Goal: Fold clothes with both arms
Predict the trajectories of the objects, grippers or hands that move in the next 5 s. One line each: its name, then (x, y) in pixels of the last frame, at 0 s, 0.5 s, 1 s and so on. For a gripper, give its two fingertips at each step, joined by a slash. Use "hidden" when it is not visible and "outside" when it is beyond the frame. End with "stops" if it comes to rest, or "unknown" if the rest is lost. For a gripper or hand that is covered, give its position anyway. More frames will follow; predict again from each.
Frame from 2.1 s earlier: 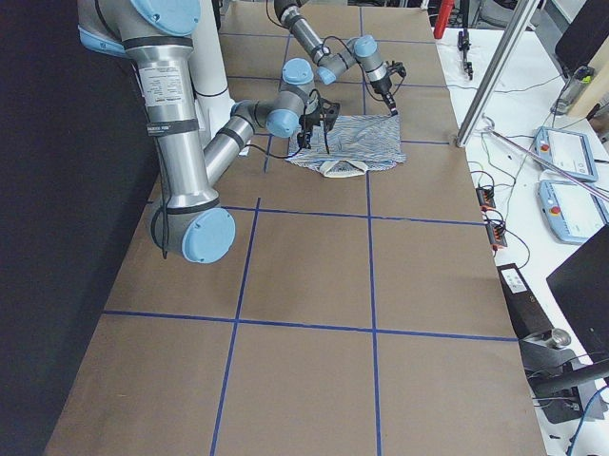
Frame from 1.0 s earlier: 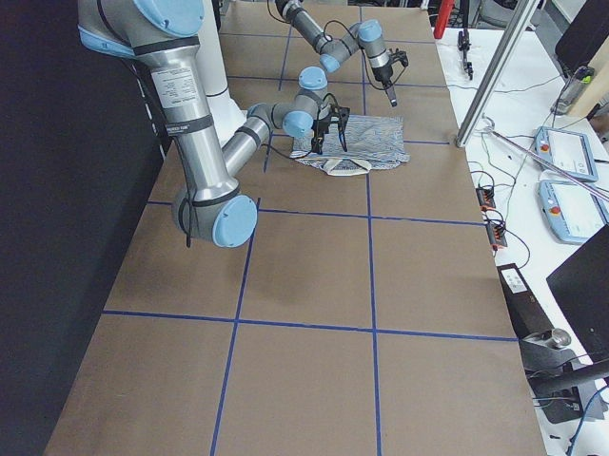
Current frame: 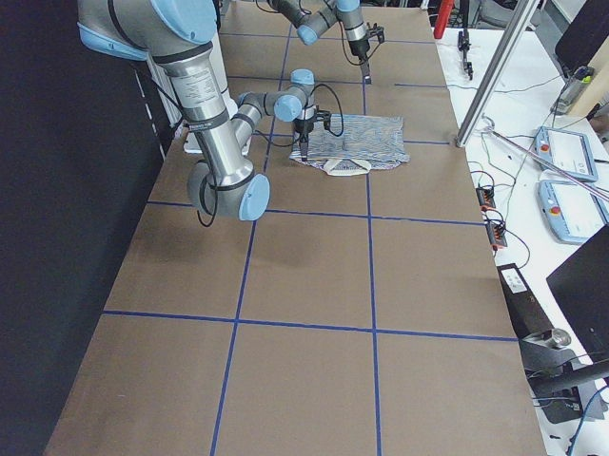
robot's right gripper: (304, 148)/(304, 161) (301, 152)/(303, 165) (303, 158)/(304, 170) (307, 167)/(308, 179) (313, 158)/(316, 171) (326, 149)/(329, 160) (326, 156)/(330, 167) (332, 165)/(337, 176) (339, 174)/(345, 186) (361, 148)/(368, 160) (365, 149)/(371, 161)

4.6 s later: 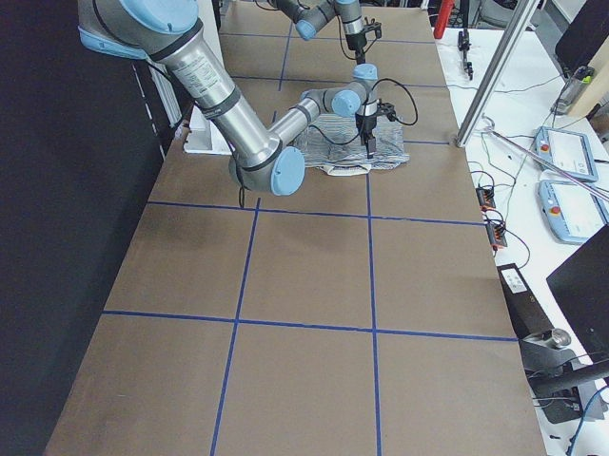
robot's left gripper: (364, 71)/(364, 80) (361, 67)/(361, 75) (361, 67)/(361, 75) (361, 67)/(361, 76) (351, 72)/(353, 79) (306, 100)/(315, 109) (297, 108)/(307, 117) (299, 110)/(309, 120) (302, 115)/(307, 119) (304, 116)/(304, 116) (306, 113)/(306, 113)
robot's right gripper: (363, 146)/(369, 159) (364, 151)/(371, 163) (369, 161)/(377, 173) (383, 176)/(394, 187) (378, 157)/(386, 172) (363, 151)/(368, 168) (358, 149)/(361, 167) (358, 149)/(361, 166) (357, 146)/(360, 164) (356, 143)/(358, 161) (342, 134)/(338, 151)

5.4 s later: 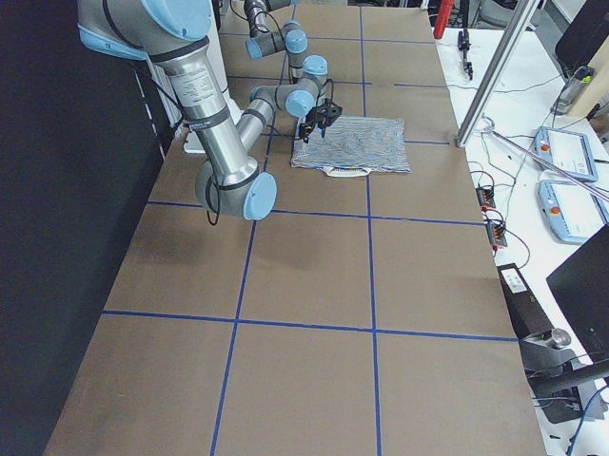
striped shirt with white collar: (350, 144) (350, 144) (350, 144) (350, 144) (350, 144) (351, 144) (351, 144) (348, 143) (343, 141) (328, 137) (332, 139)
robot's left gripper: (306, 112)/(307, 112) (306, 113)/(306, 113) (306, 113)/(306, 113) (306, 113)/(306, 113) (306, 113)/(306, 113) (306, 113)/(307, 113) (306, 113)/(307, 113) (305, 112)/(305, 112) (292, 106)/(292, 106) (278, 98)/(278, 98) (291, 104)/(291, 104)
robot's right gripper: (319, 129)/(306, 142) (309, 142)/(294, 153) (308, 150)/(293, 161) (309, 150)/(294, 161) (308, 152)/(296, 160) (304, 154)/(300, 157) (304, 155)/(303, 156) (304, 150)/(303, 151) (297, 141)/(296, 142) (280, 137)/(278, 138) (292, 139)/(291, 140)

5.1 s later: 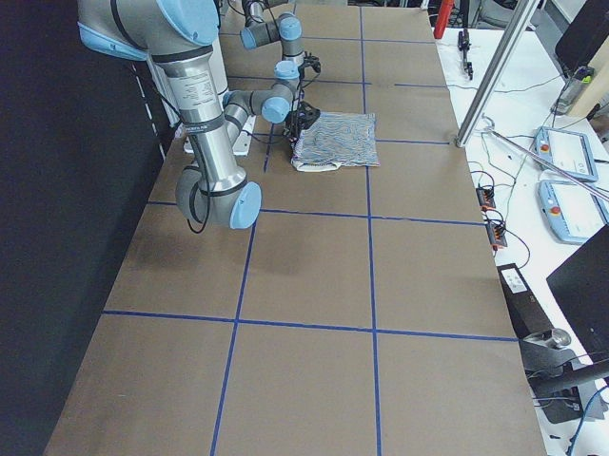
striped shirt with white collar: (333, 140) (336, 140) (342, 141) (349, 141) (355, 141) stops
robot's left gripper: (298, 106)/(298, 106) (311, 108)/(311, 108) (325, 105)/(325, 105) (374, 99)/(377, 102) (382, 89)/(391, 96) (383, 65)/(389, 73) (391, 17)/(392, 28) outside outside outside outside
robot's right gripper: (297, 141)/(296, 142) (309, 145)/(308, 146) (334, 140)/(332, 141) (378, 142)/(373, 148) (399, 143)/(388, 159) (406, 145)/(399, 162) (409, 200)/(412, 223) (379, 272)/(385, 304) (345, 275)/(348, 308) (342, 264)/(346, 297) (339, 272)/(342, 305)

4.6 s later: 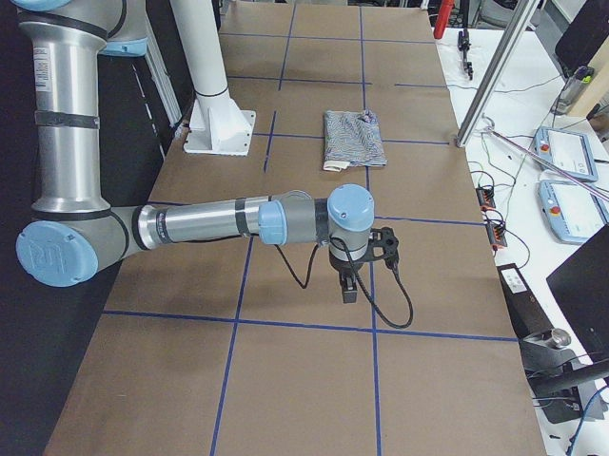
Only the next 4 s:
robot's right gripper: (343, 264)/(347, 297) (339, 274)/(341, 307) (335, 283)/(336, 317) (337, 283)/(338, 316) stops

